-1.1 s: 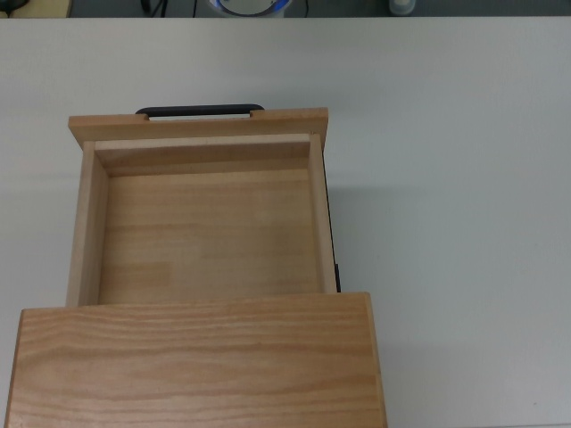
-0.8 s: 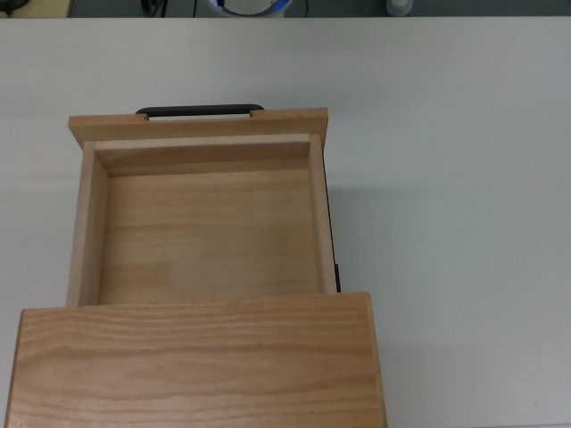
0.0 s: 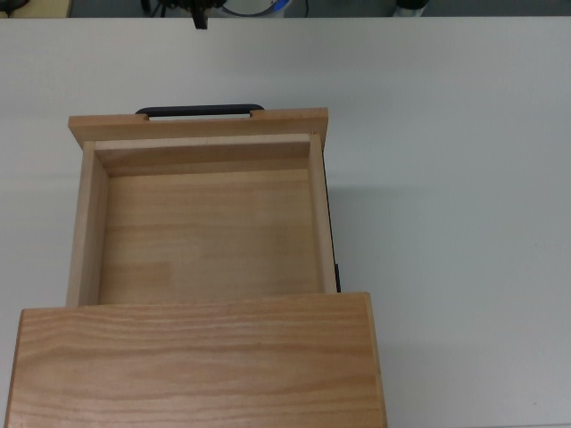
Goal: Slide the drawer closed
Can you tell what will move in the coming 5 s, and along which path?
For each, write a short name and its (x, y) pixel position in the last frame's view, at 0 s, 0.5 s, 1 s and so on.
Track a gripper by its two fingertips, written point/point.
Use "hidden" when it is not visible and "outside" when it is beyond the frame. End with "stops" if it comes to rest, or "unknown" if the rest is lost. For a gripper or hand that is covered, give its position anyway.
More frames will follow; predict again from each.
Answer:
wooden drawer with black handle: (203, 217) (203, 217) (203, 218) (203, 252) (203, 310) (203, 357) (203, 388) (203, 396) stops
gripper: (202, 24)/(203, 24) (213, 71)/(214, 71) (213, 120)/(213, 120) (212, 157)/(212, 157) (205, 218)/(206, 218) (203, 270)/(203, 270) (206, 309)/(207, 309) (207, 314)/(207, 314) (194, 214)/(195, 214) (194, 95)/(195, 95) (176, 28)/(195, 29)

